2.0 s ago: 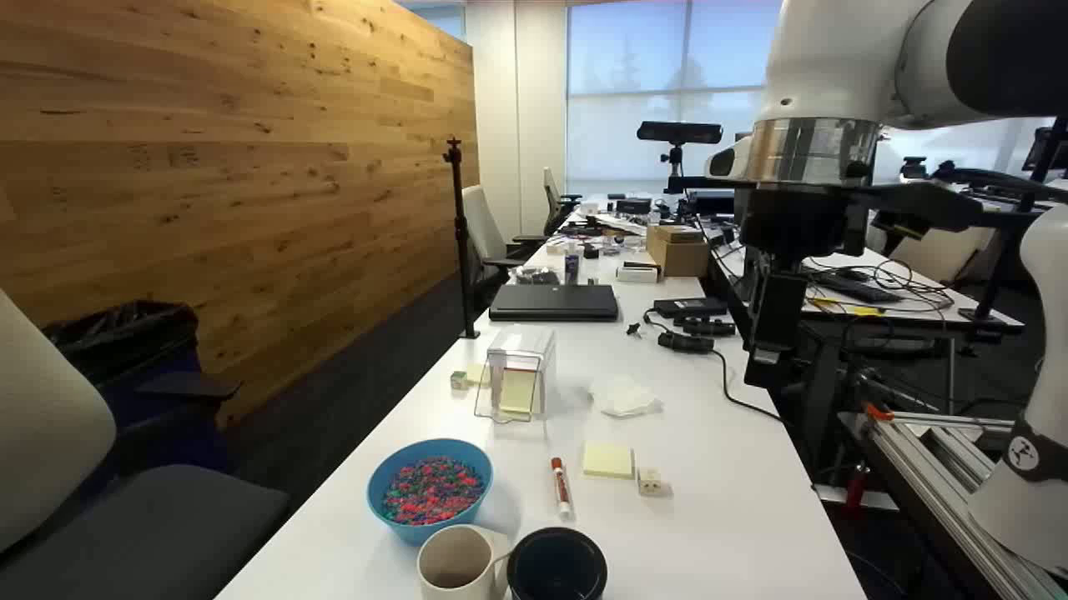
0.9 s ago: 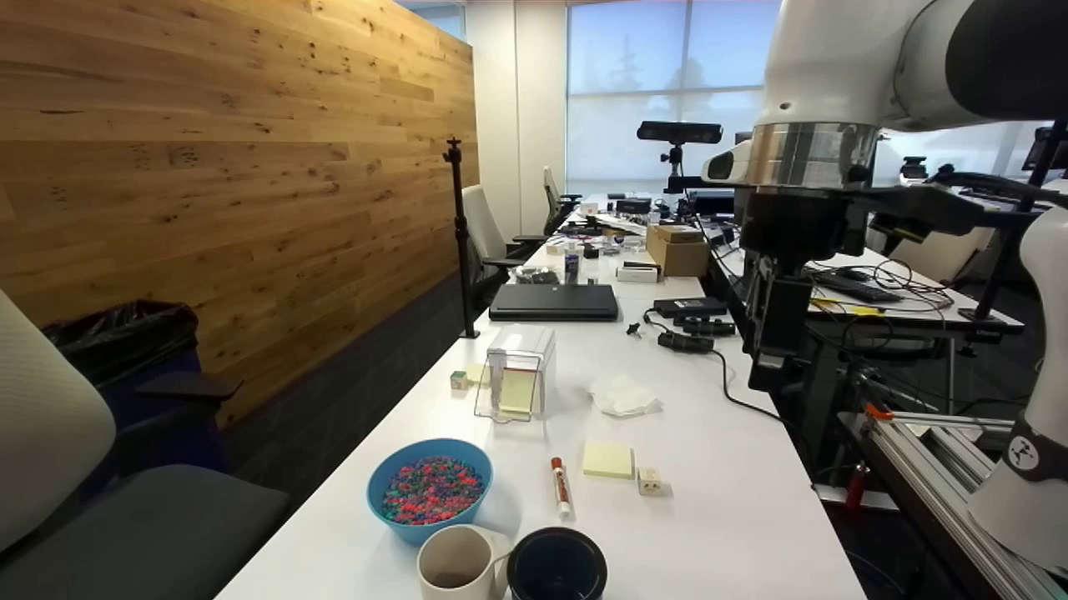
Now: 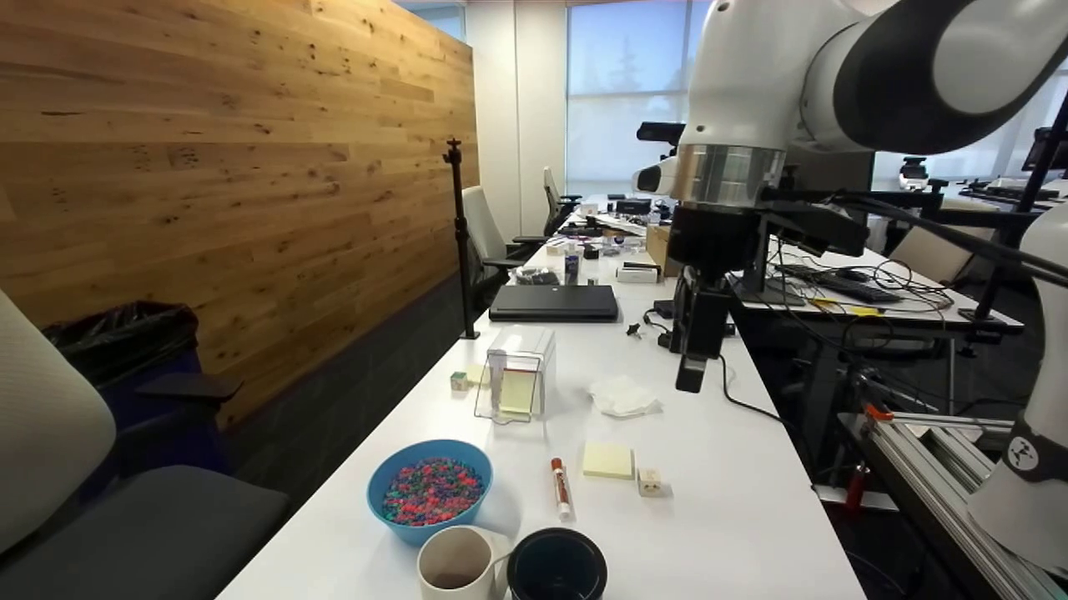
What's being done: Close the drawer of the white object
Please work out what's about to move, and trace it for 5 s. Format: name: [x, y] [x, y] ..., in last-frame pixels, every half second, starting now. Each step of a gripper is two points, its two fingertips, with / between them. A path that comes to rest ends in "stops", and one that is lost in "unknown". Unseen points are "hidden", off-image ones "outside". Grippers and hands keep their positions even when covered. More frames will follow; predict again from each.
gripper: [680, 353]/[687, 388] [640, 348]/[639, 380] [658, 364]/[665, 400] [651, 383]/[668, 423] [614, 377]/[621, 414] [580, 367]/[578, 400] [560, 356]/[552, 386] [550, 348]/[539, 377] [550, 354]/[541, 384] [541, 366]/[536, 398] [526, 366]/[518, 398]

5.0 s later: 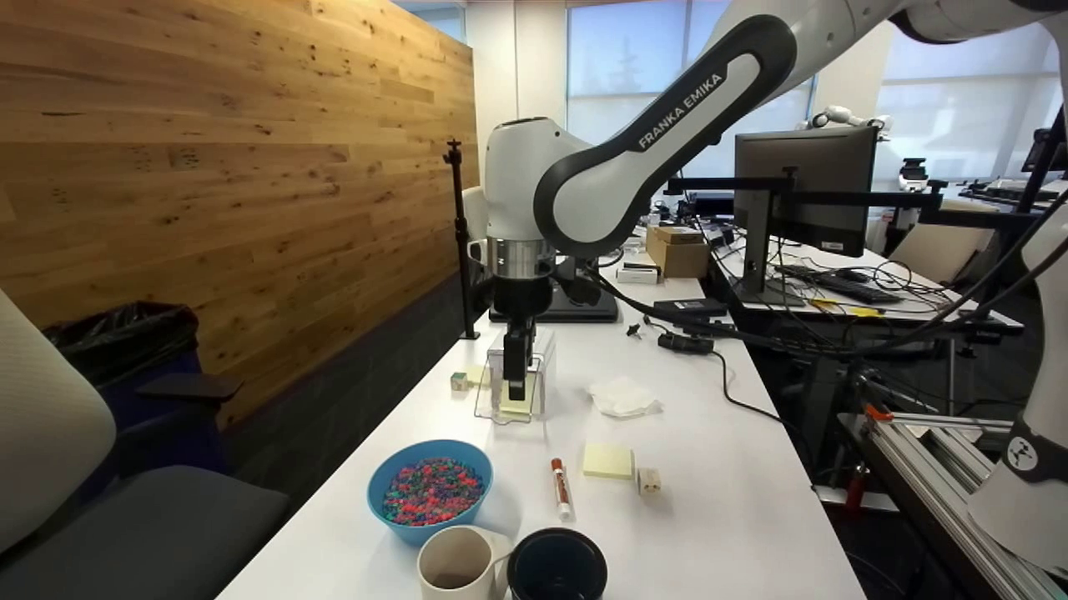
gripper: [526, 366]/[518, 398] [520, 363]/[511, 395] [519, 368]/[510, 399] [514, 373]/[504, 405] [510, 365]/[498, 395] [511, 371]/[499, 401] [512, 363]/[501, 395] [510, 361]/[500, 396] [508, 366]/[499, 403] [509, 367]/[501, 405] [509, 376]/[501, 415]

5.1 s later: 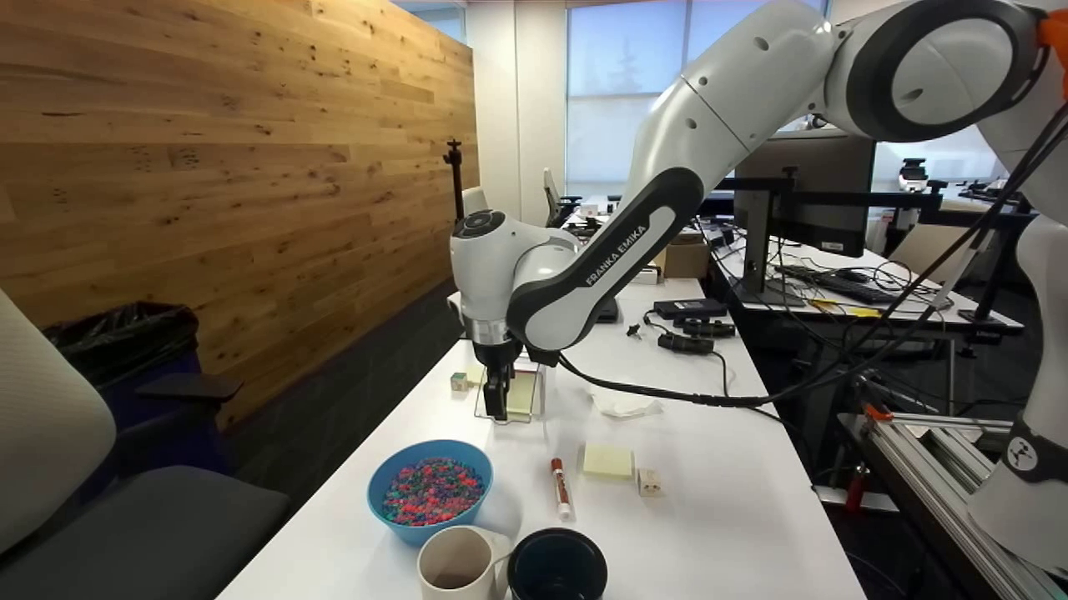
gripper: [509, 378]/[501, 417] [511, 379]/[505, 418] [513, 383]/[506, 423] [514, 386]/[508, 426] [516, 383]/[511, 423] [516, 388]/[512, 429] [520, 393]/[516, 435] [518, 403]/[516, 425] [510, 401]/[510, 408] [505, 390]/[505, 394] [505, 386]/[505, 390]

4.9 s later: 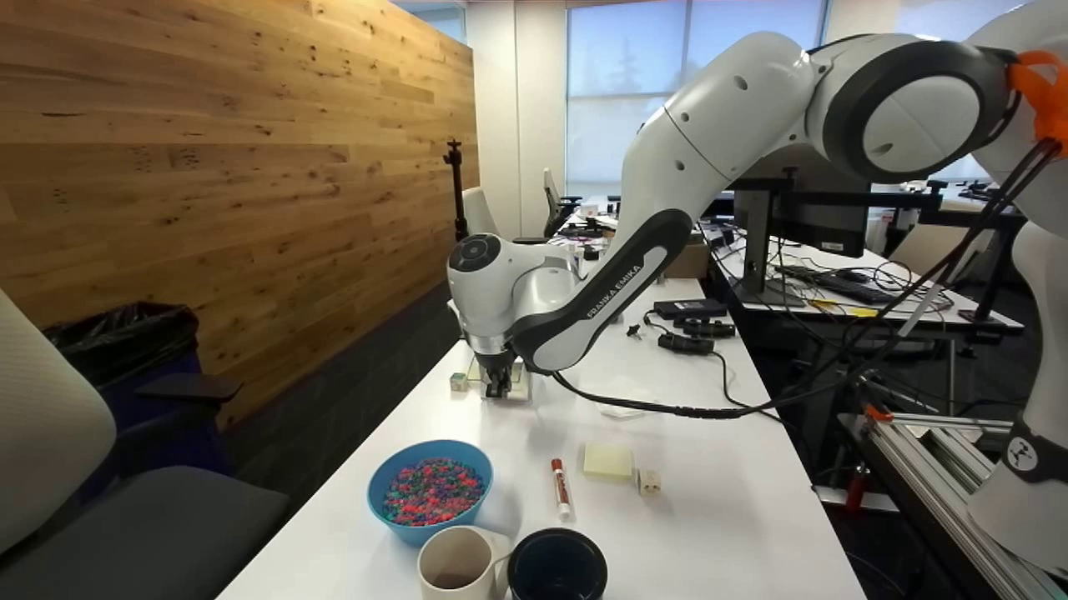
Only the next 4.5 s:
gripper: [505, 387]/[505, 390] [506, 383]/[506, 386] [509, 379]/[508, 383] [508, 379]/[506, 382] [506, 379]/[504, 382] [507, 368]/[495, 382] [498, 339]/[473, 363] [490, 322]/[462, 346] [496, 326]/[475, 351] [514, 346]/[497, 374]

